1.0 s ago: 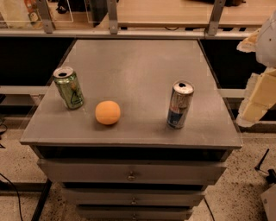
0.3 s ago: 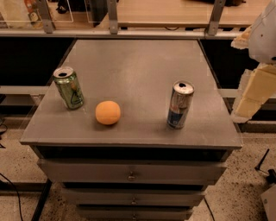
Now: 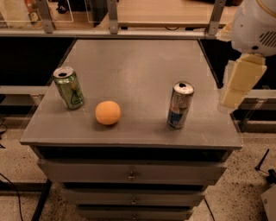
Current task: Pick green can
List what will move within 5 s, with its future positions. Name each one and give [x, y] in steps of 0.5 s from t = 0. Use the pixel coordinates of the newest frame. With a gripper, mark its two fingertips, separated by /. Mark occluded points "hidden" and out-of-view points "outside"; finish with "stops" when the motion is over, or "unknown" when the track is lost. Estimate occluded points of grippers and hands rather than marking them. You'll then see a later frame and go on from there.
robot gripper with yellow fingers: [224, 111]/[217, 37] [197, 100]/[189, 29] [165, 94]/[160, 26] [136, 96]/[132, 29] [106, 100]/[103, 35] [104, 99]/[101, 37] [97, 97]/[97, 41] [87, 95]/[89, 43] [80, 96]/[82, 46] [72, 102]/[76, 53] [66, 104]/[69, 58]

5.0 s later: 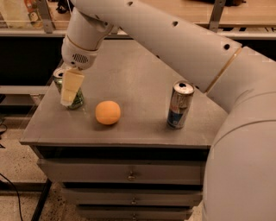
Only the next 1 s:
green soda can: [69, 88] [66, 90] [63, 87]
robot gripper with yellow fingers: [66, 104]/[69, 58] [60, 96]/[63, 74] [56, 91]/[60, 71]

